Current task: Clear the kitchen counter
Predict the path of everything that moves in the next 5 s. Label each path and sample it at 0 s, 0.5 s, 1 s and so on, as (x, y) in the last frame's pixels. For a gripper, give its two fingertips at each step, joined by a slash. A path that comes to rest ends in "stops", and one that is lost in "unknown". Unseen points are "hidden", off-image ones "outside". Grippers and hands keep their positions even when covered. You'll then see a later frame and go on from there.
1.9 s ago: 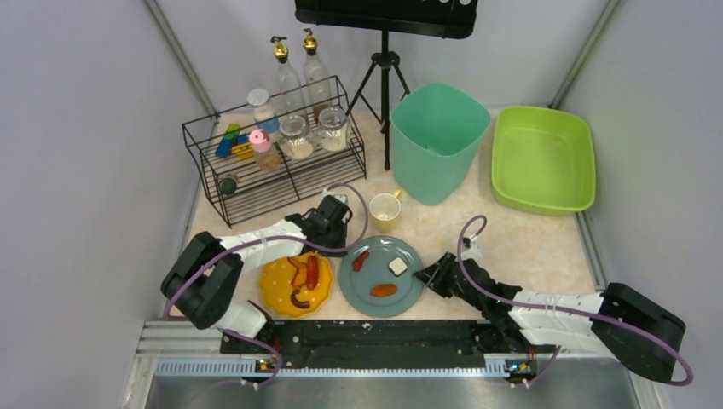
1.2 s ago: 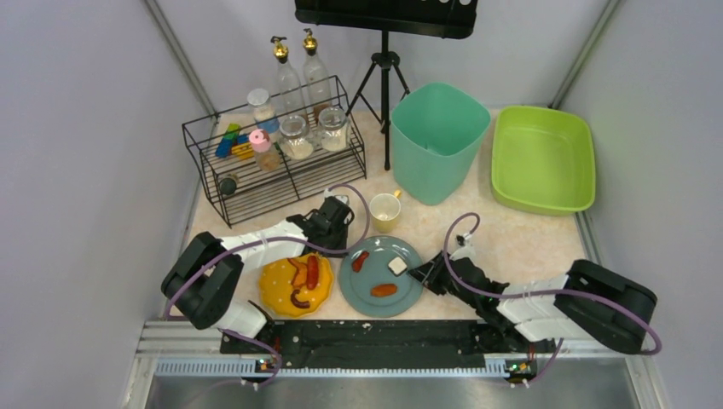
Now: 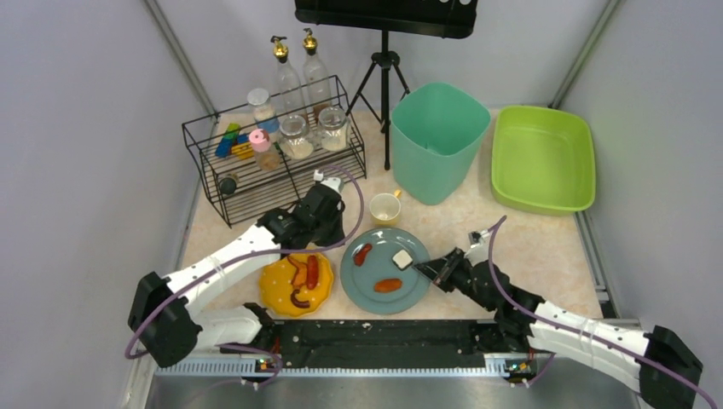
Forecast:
grey-blue plate: (385, 271) (391, 278) (385, 265) (381, 234) (388, 184) (410, 131) (443, 96) (454, 99) (463, 105) (465, 106) (469, 102)
small red drumstick: (363, 254) (370, 263) (362, 249) (358, 217) (369, 163) (396, 113) (441, 90) (458, 99) (462, 107) (431, 118) hidden
white food cube: (402, 260) (407, 267) (400, 253) (398, 223) (408, 175) (431, 125) (465, 93) (475, 95) (480, 99) (478, 98) hidden
orange-brown oval food piece: (387, 286) (393, 292) (386, 279) (381, 249) (386, 199) (405, 146) (435, 111) (446, 113) (453, 121) (448, 125) hidden
robot's left gripper: (342, 238)/(344, 238) (317, 216)/(342, 217) (310, 218)/(338, 220) (306, 217)/(339, 219) (301, 217)/(335, 219) (301, 218)/(335, 220) (303, 218)/(337, 221) (305, 218)/(339, 220) (308, 218)/(341, 221) stops
robot's right gripper: (415, 265)/(415, 265) (418, 269)/(418, 269) (415, 262)/(415, 262) (404, 230)/(404, 231) (422, 184)/(422, 185) (437, 132)/(437, 132) (477, 102)/(477, 103) (488, 106)/(489, 106) (493, 110)/(494, 111) (494, 104)/(494, 104) (490, 89)/(490, 90)

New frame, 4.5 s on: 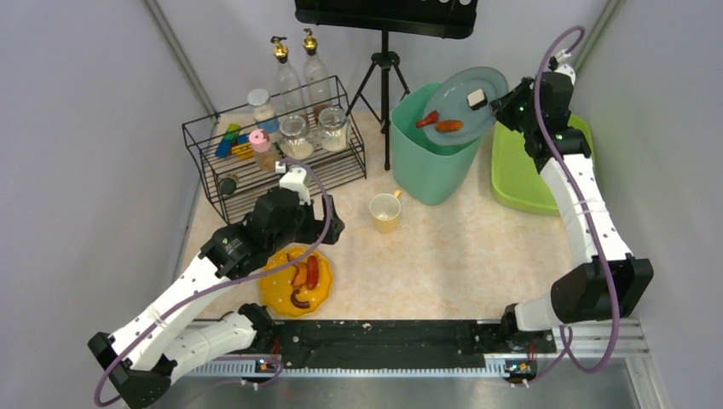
grey-blue plate: (465, 106) (469, 102) (473, 98) (496, 96) (551, 97) (556, 134) (551, 164) (543, 165) (538, 155) stops
robot's left gripper: (310, 221)/(342, 224) (310, 223)/(342, 226) (310, 224)/(342, 228) (311, 225)/(343, 228) (315, 226)/(347, 231) (318, 230)/(348, 235) (325, 238)/(353, 244) (327, 238)/(355, 245) (330, 239)/(359, 245) stops
robot's right gripper: (494, 103)/(494, 104) (488, 88)/(489, 88) (486, 84)/(486, 84) (519, 81)/(520, 82) (578, 101)/(579, 102) (581, 144)/(581, 145) (583, 170)/(583, 171) (559, 177)/(560, 178) (553, 169)/(553, 169) (552, 161)/(552, 164) (549, 154)/(552, 179)

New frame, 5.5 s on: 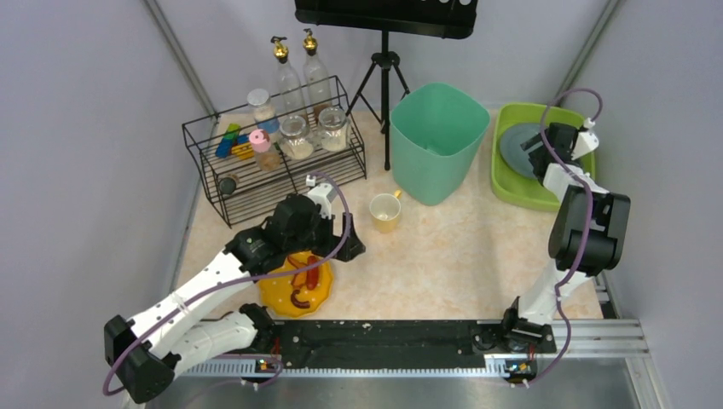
grey-blue plate: (537, 151) (537, 151) (536, 152) (523, 167) (513, 189) (511, 197) stops
lime green tub: (543, 156) (543, 156) (542, 157) (528, 174) (515, 198) (512, 205) stops
robot's left gripper: (337, 240)/(364, 248) (335, 243)/(362, 250) (328, 247)/(354, 255) (323, 249)/(350, 257) (322, 249)/(349, 256) (321, 247)/(348, 254) (311, 240)/(341, 244) (286, 236)/(317, 228) (266, 262)/(291, 243) (245, 281)/(265, 255) (243, 294)/(258, 267)
robot's right gripper: (529, 148)/(545, 170) (507, 170)/(521, 179) (503, 187)/(503, 187) (492, 196)/(492, 196) (470, 228)/(470, 228) (462, 233)/(464, 234) (443, 224)/(454, 225) (376, 264)/(388, 262) (339, 275)/(349, 274) (323, 282)/(332, 281) (321, 288)/(330, 286)

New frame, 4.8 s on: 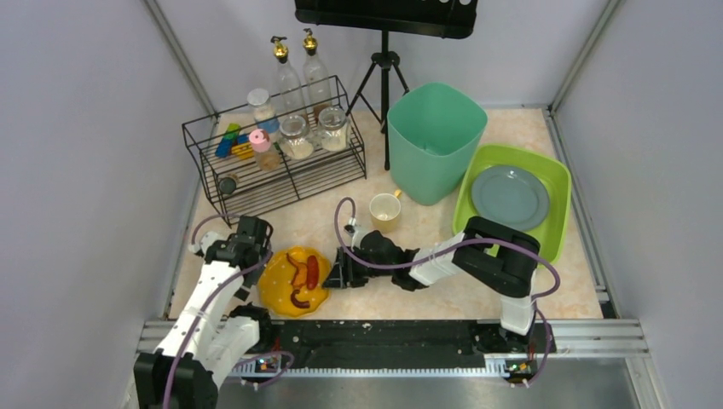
yellow dotted plate: (296, 282) (297, 282) (300, 282) (317, 280) (343, 275) (363, 272) (367, 272) (366, 277) (368, 290) stops
red sausage: (312, 272) (313, 274) (316, 274) (333, 272) (358, 267) (378, 264) (383, 264) (381, 268) (381, 278) stops
orange chicken wing: (298, 271) (299, 272) (303, 272) (319, 270) (345, 266) (365, 263) (369, 263) (367, 268) (366, 280) stops
dark curved food piece: (298, 302) (299, 302) (301, 303) (318, 300) (344, 294) (364, 291) (369, 291) (371, 296) (378, 309) (381, 312) (382, 313)
robot's left gripper: (243, 291)/(259, 264) (249, 290)/(262, 264) (260, 284)/(273, 260) (280, 276)/(293, 255) (310, 266)/(324, 247) (333, 264)/(347, 245) (334, 264)/(348, 246) (333, 264)/(348, 247) (316, 278)/(334, 261) (315, 283)/(334, 269) (330, 289)/(341, 282)
robot's right gripper: (322, 286)/(331, 284) (320, 289)/(329, 287) (325, 290)/(333, 289) (341, 285)/(350, 285) (367, 279)/(377, 281) (392, 278)/(399, 280) (398, 279)/(398, 279) (398, 278)/(399, 279) (402, 287)/(402, 287) stops

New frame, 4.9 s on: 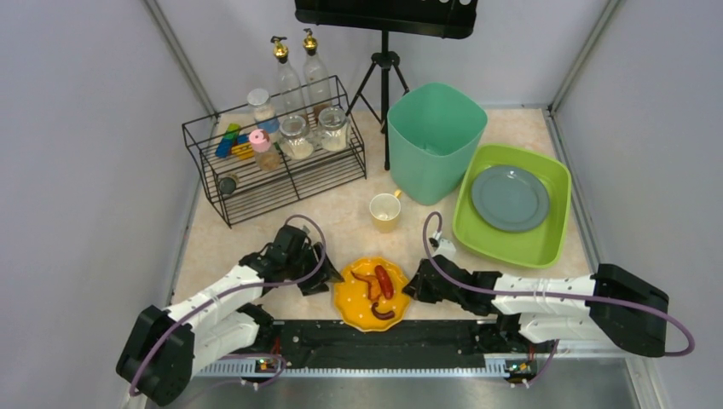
yellow dotted plate: (372, 294) (371, 294) (368, 293) (369, 293) (373, 294) (376, 290) (379, 282) (384, 268) (385, 255) (391, 224) (398, 171)
red sausage: (384, 282) (382, 282) (380, 280) (381, 280) (383, 280) (392, 274) (399, 264) (404, 250) (404, 236) (408, 204) (414, 148)
orange chicken wing: (369, 284) (368, 284) (365, 282) (366, 282) (369, 284) (373, 280) (376, 272) (382, 258) (382, 245) (387, 214) (393, 160)
dark curved food piece: (382, 313) (382, 313) (380, 311) (381, 311) (384, 312) (387, 309) (391, 301) (397, 290) (400, 275) (407, 243) (416, 190)
robot's left gripper: (329, 288)/(343, 279) (337, 289)/(345, 285) (341, 290)/(352, 284) (344, 289)/(353, 285) (347, 288)/(353, 285) (349, 283)/(354, 281) (352, 276)/(356, 274) (356, 260)/(360, 258) (357, 249)/(360, 247) (361, 221)/(364, 218) (369, 178)/(372, 174)
robot's right gripper: (405, 290)/(405, 290) (403, 289)/(404, 289) (400, 288)/(401, 288) (401, 287)/(401, 287) (404, 286)/(404, 286) (407, 285)/(407, 285) (411, 275)/(412, 275) (419, 262)/(420, 262) (419, 252)/(428, 252) (438, 245)/(447, 246) (443, 253)/(451, 254)

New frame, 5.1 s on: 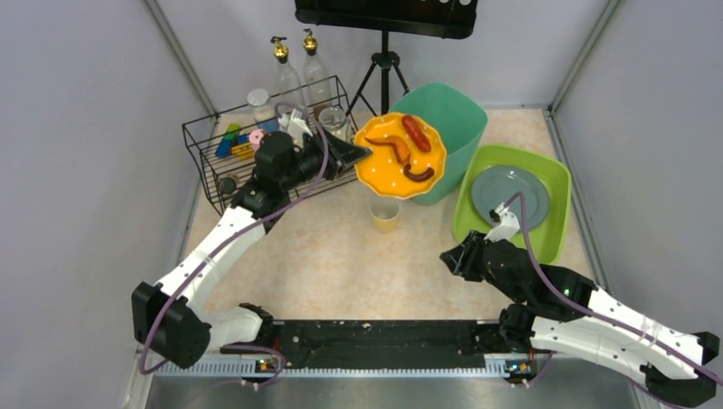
yellow dotted plate: (400, 156) (405, 107) (411, 90) (417, 101) (432, 118) (425, 102) (402, 76) (373, 106) (358, 162) (359, 190) (365, 203)
red sausage: (416, 133) (417, 95) (427, 90) (429, 97) hidden hidden hidden hidden hidden hidden hidden
orange chicken wing: (394, 146) (398, 102) (405, 89) (409, 94) hidden hidden hidden hidden hidden hidden hidden
dark curved food piece: (418, 175) (422, 127) (426, 114) (425, 122) hidden hidden hidden hidden hidden hidden hidden
robot's left gripper: (366, 153)/(369, 149) (378, 99)/(381, 94) (374, 87)/(379, 84) (393, 91)/(398, 91) (411, 98)/(417, 101) (406, 76)/(412, 80) (369, 38)/(377, 40) (318, 78)/(325, 78) (319, 145)/(324, 144) (321, 171)/(326, 170) (334, 179)/(338, 178)
robot's right gripper: (442, 254)/(451, 255) (437, 259)/(445, 260) (432, 263)/(440, 264) (431, 269)/(439, 270) (430, 271)/(437, 272) (429, 272)/(437, 272) (426, 243)/(442, 242) (431, 217)/(450, 214) (423, 207)/(438, 201) (393, 210)/(409, 206) (383, 215)/(393, 214)

